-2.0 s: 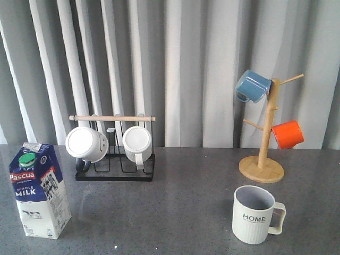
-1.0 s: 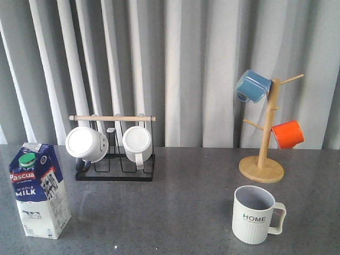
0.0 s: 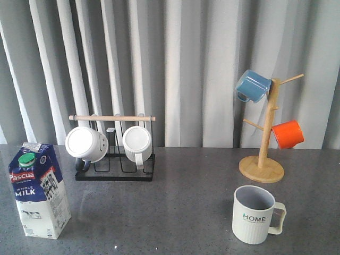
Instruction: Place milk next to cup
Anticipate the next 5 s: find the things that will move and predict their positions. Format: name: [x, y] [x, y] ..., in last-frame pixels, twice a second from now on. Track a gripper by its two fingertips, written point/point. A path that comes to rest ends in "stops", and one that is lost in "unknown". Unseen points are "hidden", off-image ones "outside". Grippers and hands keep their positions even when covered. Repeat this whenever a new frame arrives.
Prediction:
white HOME mug: [257, 215] [257, 215] [257, 215] [257, 215] [257, 215] [257, 215] [257, 215] [259, 215] [235, 215] [184, 212] [170, 217]
robot's left gripper: outside outside outside/[3, 148] stops
robot's right gripper: outside [334, 214]/outside [325, 205]/outside [306, 215]/[336, 213] [286, 222]/[313, 219] [289, 231]/[315, 229] [286, 220]/[311, 220] [279, 213]/[298, 212] [253, 215]/[254, 215] [199, 200]/[200, 199] [191, 212]/[194, 212]

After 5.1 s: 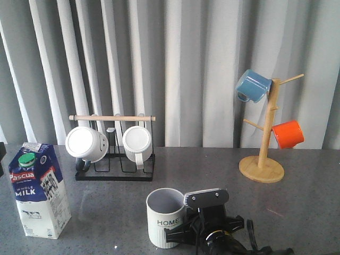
blue and white milk carton: [40, 191] [40, 191] [40, 191] [40, 191] [40, 191] [40, 191] [40, 191] [41, 191] [45, 190] [61, 185] [107, 180]
robot's left gripper: outside/[1, 148] outside/[1, 148] outside/[1, 148] outside/[1, 148] outside/[1, 148] outside/[9, 133] [20, 153]/[54, 149] [39, 172]/[57, 169] [40, 173]/[56, 169] [60, 166]/[76, 163] [92, 160]/[110, 157]
robot's right gripper: [189, 213]/[195, 212] [194, 224]/[206, 221] [244, 187]/[256, 182] [335, 165]/[335, 165] [334, 169]/[334, 169] stops

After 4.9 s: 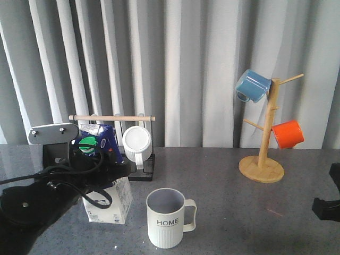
blue and white milk carton: [104, 174] [122, 204] stops
robot's left gripper: [94, 158]/[111, 155] [116, 188]/[133, 186] [115, 188]/[132, 185] [115, 188]/[132, 185] [109, 185]/[143, 184] [77, 102]/[84, 101] [44, 52]/[44, 52] [102, 178]/[102, 178] outside outside outside

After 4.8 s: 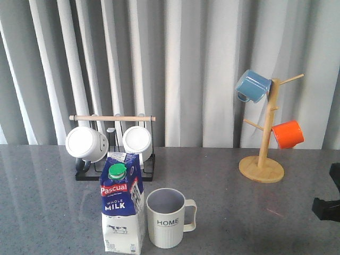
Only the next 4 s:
robot's right gripper: [334, 169]/[334, 169] [334, 169]/[334, 169] [334, 169]/[334, 169] [334, 169]/[334, 169] outside outside outside stops

